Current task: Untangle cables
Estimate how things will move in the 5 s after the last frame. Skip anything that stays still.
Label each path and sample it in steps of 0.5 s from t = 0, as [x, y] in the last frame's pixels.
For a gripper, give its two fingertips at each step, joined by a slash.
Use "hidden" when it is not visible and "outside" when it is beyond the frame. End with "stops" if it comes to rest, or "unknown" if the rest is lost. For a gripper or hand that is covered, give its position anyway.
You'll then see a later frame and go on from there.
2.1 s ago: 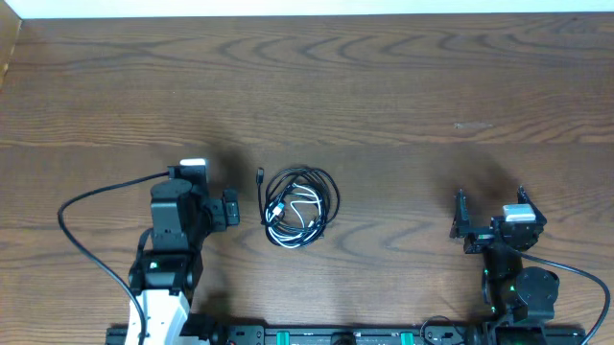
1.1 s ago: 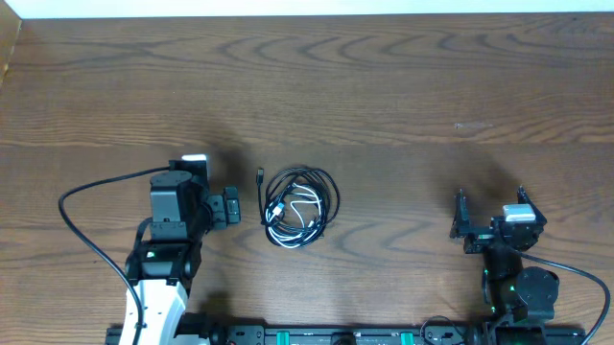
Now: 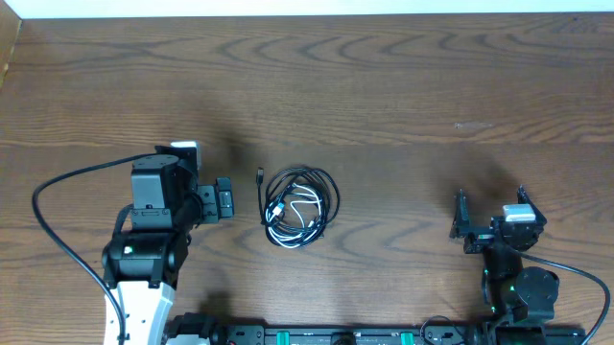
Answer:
robot's left gripper: [177, 184]/[227, 183] [180, 181]/[230, 179] [180, 181]/[230, 180] [179, 175]/[229, 174] [179, 175]/[229, 174] [179, 172]/[229, 171] [180, 172]/[230, 171] [180, 172]/[230, 171] [180, 173]/[230, 171] [183, 173]/[232, 172] [197, 185]/[244, 186]

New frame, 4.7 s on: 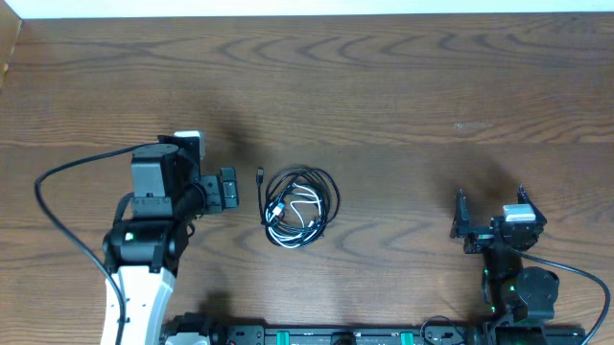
robot's left gripper: [186, 175]/[234, 174] [208, 192]/[255, 194] [211, 208]/[257, 201] [212, 215]/[256, 204] [211, 215]/[256, 204] [206, 213]/[249, 198] [179, 217]/[219, 192] [191, 221]/[232, 201] [218, 220]/[262, 214] [230, 228]/[272, 224] [252, 224]/[291, 228]
robot's right gripper: [459, 193]/[513, 190] [459, 193]/[513, 190] [459, 193]/[513, 190] [459, 193]/[513, 190] [450, 195]/[502, 189] [446, 184]/[497, 176] [401, 151]/[434, 135] [330, 172]/[361, 157] [344, 158]/[381, 152] stops

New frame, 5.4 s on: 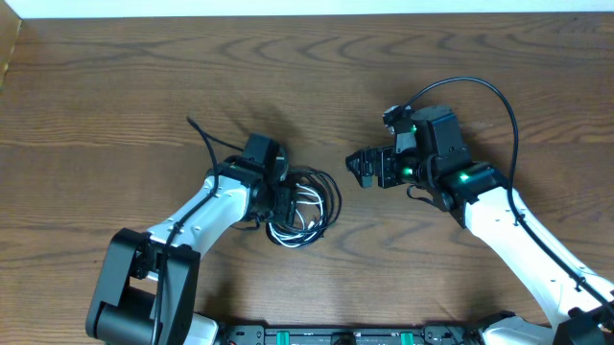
robot's left gripper: [267, 212]/[295, 215] [281, 175]/[305, 178] [269, 167]/[294, 168] [204, 178]/[238, 170] [192, 195]/[233, 183] [192, 198]/[234, 185] [195, 198]/[237, 185] stops
robot's right gripper: [348, 161]/[386, 154] [349, 165]/[387, 159] [341, 176]/[375, 162] [320, 199]/[338, 170] [300, 205]/[309, 183] [290, 212]/[295, 195] [288, 212]/[292, 193] [287, 210]/[292, 188] [284, 216]/[288, 196] [282, 198]/[282, 198] [285, 194]/[285, 194]

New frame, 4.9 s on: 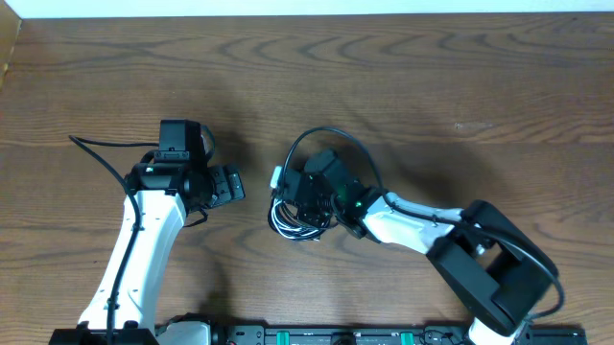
black cable: [306, 200] [320, 201] [329, 200] [329, 196] [325, 199] [324, 200] [322, 197] [319, 188] [316, 185] stops
white cable: [299, 212] [308, 205] [313, 199] [312, 193] [309, 192] [308, 196] [308, 197] [305, 193] [298, 194] [296, 200] [297, 203]
robot's left gripper: [196, 199]/[238, 186] [235, 191]/[272, 185] [262, 184]/[291, 182] [266, 182]/[294, 182] [267, 183]/[294, 181] [281, 181]/[306, 180] [282, 180]/[308, 179] [274, 182]/[303, 180] [263, 184]/[295, 181] [264, 183]/[296, 183] [275, 175]/[301, 195]
robot's right gripper: [283, 197]/[283, 197] [302, 175]/[302, 175] [324, 172]/[324, 172] [316, 172]/[316, 172] [309, 176]/[309, 176] [306, 178]/[306, 178] [303, 176]/[303, 176] [299, 168]/[299, 168] [298, 167]/[298, 167] [298, 167]/[298, 167] [297, 172]/[297, 172]

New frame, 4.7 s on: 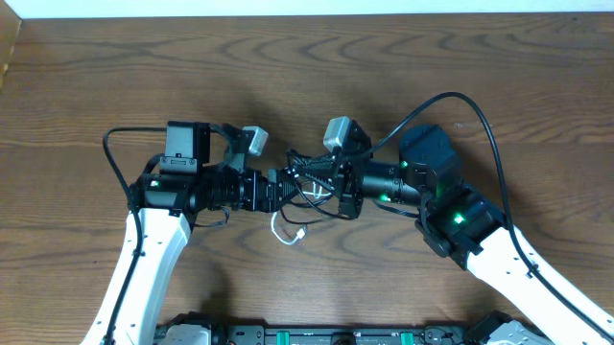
black cable: [314, 187] [310, 188] [304, 188] [291, 185] [282, 184] [290, 187] [298, 191] [300, 193] [297, 194] [303, 193] [311, 191]
white cable: [296, 203] [297, 202] [295, 201] [280, 197] [271, 195] [281, 198] [292, 201] [294, 203] [290, 205] stops
robot's left gripper: [271, 180]/[301, 188] [287, 185]/[290, 188] [282, 185]/[283, 186] [260, 181]/[262, 181] [258, 181]/[260, 181] [264, 180]/[265, 180] [285, 187]/[287, 187] [290, 189]/[292, 189] [287, 189]/[288, 189] [269, 198]/[271, 198] [266, 197]/[268, 197]
robot's right gripper: [298, 169]/[298, 169] [297, 172]/[297, 172] [307, 165]/[307, 165] [325, 161]/[325, 161] [332, 169]/[347, 156] [322, 182]/[347, 153] [301, 211]/[317, 172] [294, 211]/[306, 180] [292, 197]/[292, 197] [322, 164]/[322, 164] [366, 158]/[366, 158]

